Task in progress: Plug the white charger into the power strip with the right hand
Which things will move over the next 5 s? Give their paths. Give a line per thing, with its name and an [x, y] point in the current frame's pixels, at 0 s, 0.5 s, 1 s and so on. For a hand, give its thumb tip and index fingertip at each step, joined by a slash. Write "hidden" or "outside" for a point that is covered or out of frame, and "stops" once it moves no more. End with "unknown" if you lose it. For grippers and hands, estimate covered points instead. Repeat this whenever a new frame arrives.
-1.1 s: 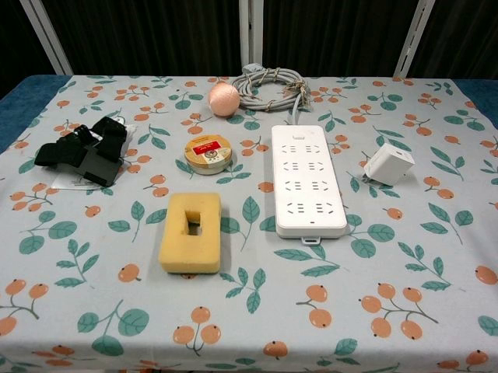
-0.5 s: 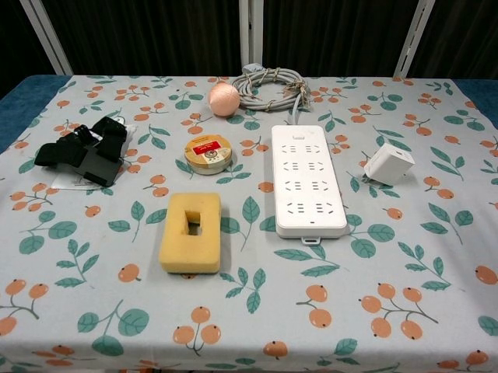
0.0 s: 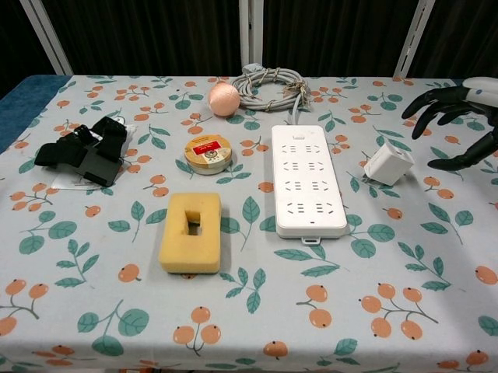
white charger: [388, 164] [388, 164] [388, 164] [387, 154] [376, 118] [336, 119] [321, 127] [321, 131] [314, 134] [316, 134] [319, 136]
right robot hand: [430, 164]/[414, 137] [409, 168]/[399, 146] [399, 171]/[396, 150] [394, 158]/[393, 140] [383, 121]/[386, 103] [341, 120]/[346, 102] [324, 128]/[327, 111] [324, 131]/[327, 113] [317, 134]/[319, 117] [318, 138]/[321, 118] [323, 143]/[323, 120]

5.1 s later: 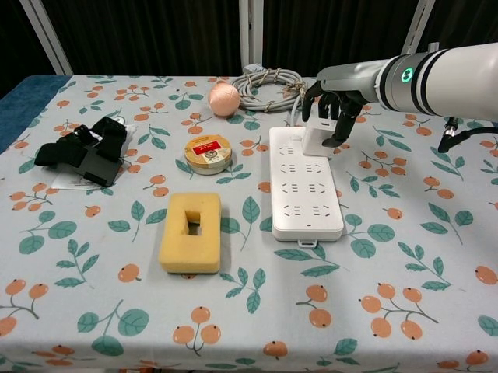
right robot hand: [324, 144]/[323, 120] [327, 119]/[324, 103] [313, 71]/[318, 72] [285, 56]/[301, 71] [273, 69]/[289, 85] [264, 77]/[279, 93] [259, 84]/[274, 99] [279, 58]/[295, 73] [348, 57]/[349, 51] [429, 85]/[408, 50] outside

